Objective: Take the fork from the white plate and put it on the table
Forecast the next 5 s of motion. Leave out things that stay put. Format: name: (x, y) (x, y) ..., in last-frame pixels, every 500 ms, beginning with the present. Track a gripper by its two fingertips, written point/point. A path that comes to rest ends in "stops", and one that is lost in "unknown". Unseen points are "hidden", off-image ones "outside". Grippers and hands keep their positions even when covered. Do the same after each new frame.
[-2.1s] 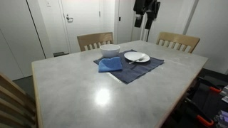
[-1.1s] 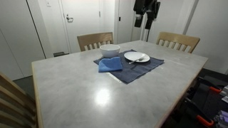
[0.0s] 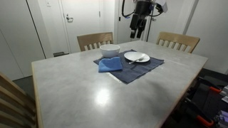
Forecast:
gripper: (138, 38)/(133, 38) (137, 38)/(132, 39) (141, 42)/(133, 43) (145, 53)/(134, 54) (147, 57)/(135, 56) (148, 56)/(135, 55) (153, 57)/(140, 57) (152, 58)/(141, 57) (149, 57)/(138, 56) (145, 57)/(135, 54) (145, 58)/(135, 54)

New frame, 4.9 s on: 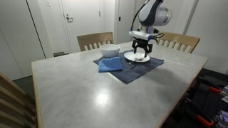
silver fork: (138, 59) (138, 59) (138, 59) (138, 59) (138, 59) (136, 58) (135, 59) (135, 59) (134, 61) (132, 67) (129, 68)
gripper: (145, 57)/(135, 54) (143, 58)/(133, 54) (143, 61)/(132, 57) (141, 61)/(132, 58) (140, 61)/(135, 59) (137, 60)/(136, 59) (137, 60)/(136, 59) (136, 59)/(135, 59) (136, 61)/(135, 60) (135, 67)/(134, 67) (132, 68)/(132, 68)

